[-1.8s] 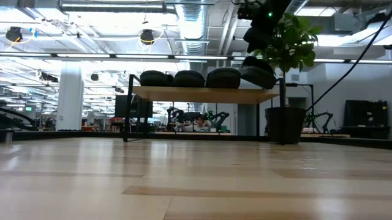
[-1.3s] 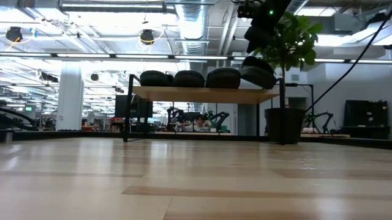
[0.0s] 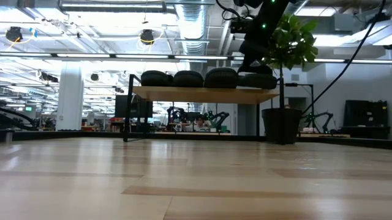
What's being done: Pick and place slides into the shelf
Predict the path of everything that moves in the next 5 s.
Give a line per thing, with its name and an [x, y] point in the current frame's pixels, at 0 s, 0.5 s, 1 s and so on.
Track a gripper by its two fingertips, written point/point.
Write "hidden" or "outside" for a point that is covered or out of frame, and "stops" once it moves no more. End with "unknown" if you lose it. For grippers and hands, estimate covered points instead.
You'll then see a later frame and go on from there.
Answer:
robot's right gripper: [244, 68]/[244, 68] [245, 72]/[245, 72] [242, 76]/[242, 76] [239, 63]/[239, 63] [225, 43]/[227, 40] [227, 1]/[227, 0] outside [223, 37]/[223, 37] [209, 38]/[209, 38] [181, 48]/[181, 48] [161, 57]/[161, 57]

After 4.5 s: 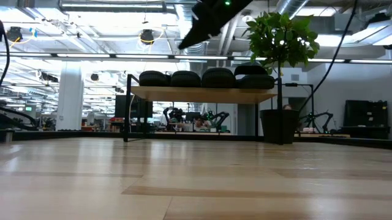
robot's left gripper: outside outside outside outside [156, 44]/[156, 44] [167, 68]/[167, 68] [160, 74]/[160, 74] [146, 79]/[146, 79] [160, 54]/[160, 54] [185, 62]/[185, 62] [194, 53]/[194, 53]
robot's right gripper: [181, 48]/[181, 48] [161, 57]/[161, 57] [171, 48]/[171, 48] [221, 15]/[221, 15] [261, 24]/[261, 24] [258, 35]/[258, 35] [265, 39]/[265, 39] stops

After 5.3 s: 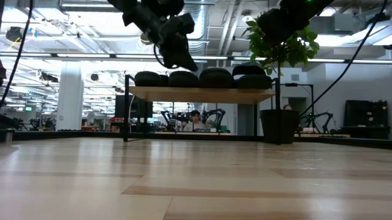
robot's left gripper: [196, 69]/[196, 69] [184, 79]/[184, 79] [186, 62]/[186, 62] outside outside outside outside outside stops
robot's right gripper: [265, 38]/[265, 38] [265, 38]/[265, 38] [265, 38]/[265, 38] [240, 41]/[240, 41] [229, 59]/[229, 59] [234, 70]/[234, 70] [224, 74]/[224, 74] [228, 63]/[228, 63] [238, 66]/[238, 66] [243, 80]/[243, 80] [237, 70]/[237, 70]

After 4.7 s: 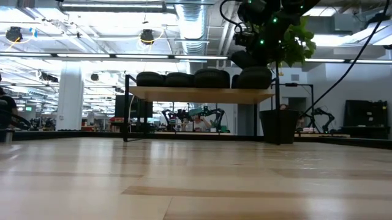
robot's left gripper: outside outside outside outside [79, 3]/[79, 3] outside [72, 19]/[72, 19] [69, 23]/[69, 23] [69, 26]/[69, 26] stops
robot's right gripper: [244, 81]/[244, 81] [229, 57]/[229, 57] [245, 8]/[245, 8] [283, 8]/[283, 8] [306, 33]/[306, 33] [342, 18]/[342, 18] [344, 30]/[344, 30] [341, 34]/[341, 34] stops

